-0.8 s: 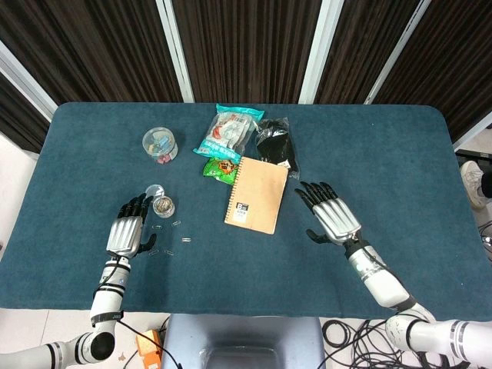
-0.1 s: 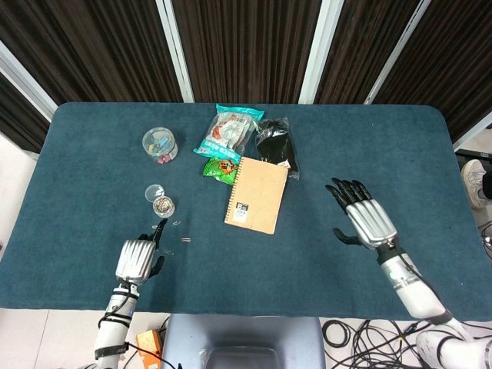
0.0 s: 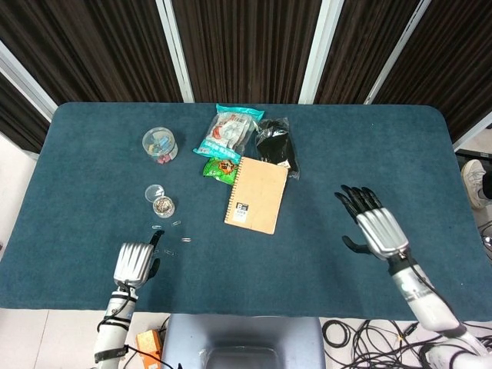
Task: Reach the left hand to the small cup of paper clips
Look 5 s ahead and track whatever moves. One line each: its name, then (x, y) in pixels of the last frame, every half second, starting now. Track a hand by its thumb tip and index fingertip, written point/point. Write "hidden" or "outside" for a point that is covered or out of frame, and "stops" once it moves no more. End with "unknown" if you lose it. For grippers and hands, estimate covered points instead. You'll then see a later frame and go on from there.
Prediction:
left hand: (158, 259)/(162, 230) (155, 257)/(155, 242) (153, 255)/(152, 248) (152, 254)/(152, 248) (152, 252)/(152, 247) (152, 250)/(152, 246) (148, 223)/(147, 218) (158, 207)/(157, 202) (161, 206)/(160, 201) (162, 207)/(161, 200) (163, 208)/(162, 197)
right hand: (344, 237)/(335, 193) (378, 266)/(371, 221) (392, 278)/(387, 233) (393, 277)/(388, 232) (394, 277)/(389, 233) (395, 277)/(390, 232) (399, 273)/(397, 228) (402, 271)/(401, 226) stops

